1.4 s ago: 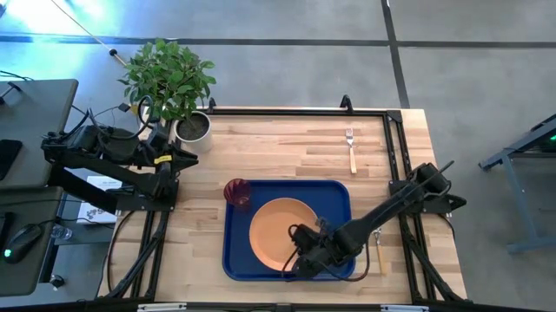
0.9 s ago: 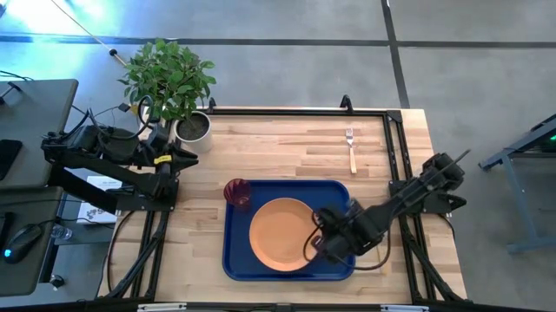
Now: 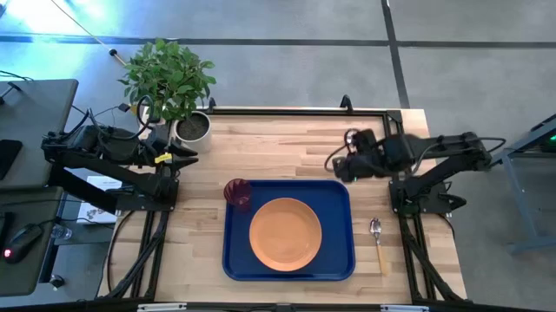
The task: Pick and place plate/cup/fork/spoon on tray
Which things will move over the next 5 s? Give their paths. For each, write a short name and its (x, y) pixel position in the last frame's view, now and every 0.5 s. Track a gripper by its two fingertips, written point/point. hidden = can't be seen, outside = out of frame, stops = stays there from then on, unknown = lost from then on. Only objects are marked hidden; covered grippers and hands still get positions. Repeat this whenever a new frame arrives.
fork with peach handle: (351, 150) (351, 150) (351, 150) (351, 150) (351, 150) (351, 150) (351, 150) (351, 149) (347, 145) (337, 140) (325, 149)
robot's left gripper: (199, 155)/(199, 160) (196, 140)/(198, 145) (192, 129)/(195, 134) (192, 129)/(195, 133) (191, 127)/(194, 131) stops
robot's right gripper: (351, 158)/(354, 157) (361, 135)/(367, 132) (360, 121)/(366, 119) (349, 139)/(354, 138) (350, 145)/(356, 144) (349, 148)/(355, 148) (349, 152)/(355, 152) (349, 153)/(353, 153) (346, 147)/(346, 147) (334, 140)/(334, 140) (320, 146)/(321, 146)

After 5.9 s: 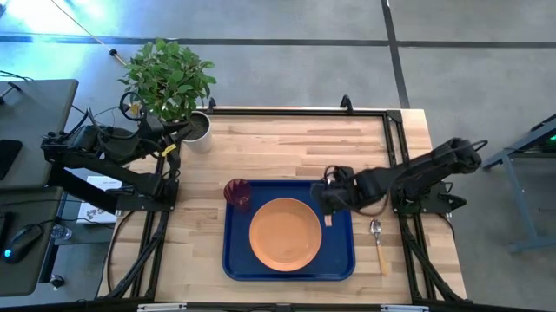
fork with peach handle: (327, 196) (330, 219) (330, 226) (329, 229) (329, 231) stops
robot's right gripper: (326, 195)/(327, 195) (330, 220)/(331, 220) (329, 227)/(330, 227) (328, 231)/(329, 231) (327, 233)/(329, 233) (327, 234)/(329, 234) (326, 234)/(330, 234) (326, 234)/(330, 234) (327, 235)/(331, 235) (329, 232)/(333, 232) (345, 228)/(349, 228)

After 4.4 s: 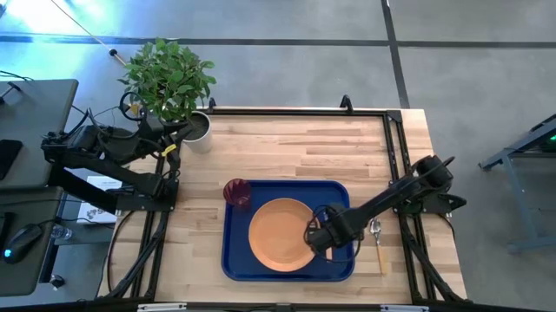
robot's right gripper: (328, 232)/(332, 232) (340, 228)/(345, 228) (363, 240)/(367, 240) (376, 250)/(383, 248) (376, 252)/(383, 249) (380, 249)/(387, 246) (377, 249)/(383, 247) (374, 244)/(381, 242) stops

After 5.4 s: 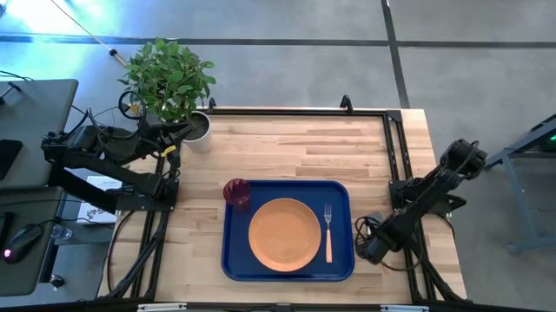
spoon with yellow handle: (374, 243) (366, 244) (352, 238) (341, 224) (341, 224) (340, 227) (340, 230) stops
robot's right gripper: (377, 244)/(377, 243) (363, 244)/(364, 243) (352, 235)/(352, 235) (344, 223)/(344, 223) (341, 222)/(342, 222) (337, 229)/(338, 229) (338, 230)/(338, 230) stops

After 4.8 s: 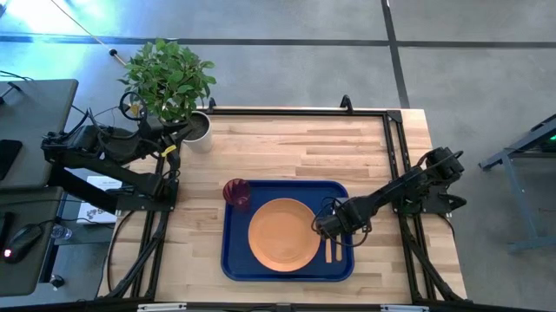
robot's left gripper: (189, 124)/(192, 129) (189, 124)/(192, 129) (189, 124)/(192, 129) (189, 124)/(192, 129) (189, 124)/(192, 129) (189, 124)/(192, 129) (189, 124)/(192, 129) (189, 124)/(192, 129) (189, 125)/(193, 129) (190, 127)/(192, 132) (191, 142)/(193, 146)
robot's right gripper: (336, 231)/(340, 230) (337, 233)/(341, 233) (337, 234)/(341, 234) (337, 235)/(341, 234) (337, 235)/(341, 234) (337, 235)/(341, 235) (337, 235)/(341, 234) (335, 234)/(343, 234) (335, 234)/(342, 233) (326, 216)/(333, 216) (312, 188)/(317, 187)

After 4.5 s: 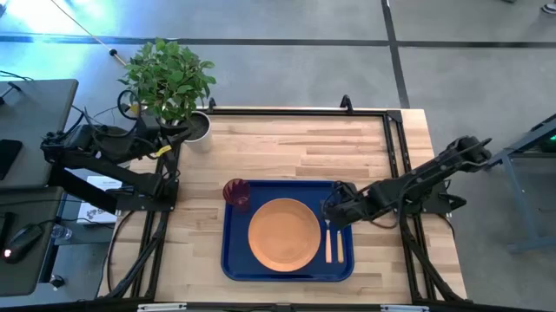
robot's left gripper: (190, 127)/(192, 132) (191, 142)/(193, 146) (208, 163)/(208, 168) (215, 179)/(214, 183) (218, 183)/(217, 187) stops
robot's right gripper: (326, 216)/(333, 216) (312, 188)/(317, 187) (305, 178)/(310, 177) (304, 175)/(308, 174) (326, 156)/(328, 152) (359, 154)/(359, 145) (357, 170)/(356, 162) (352, 173)/(352, 166) (348, 179)/(349, 172) (347, 181)/(347, 173) (353, 172)/(354, 165)

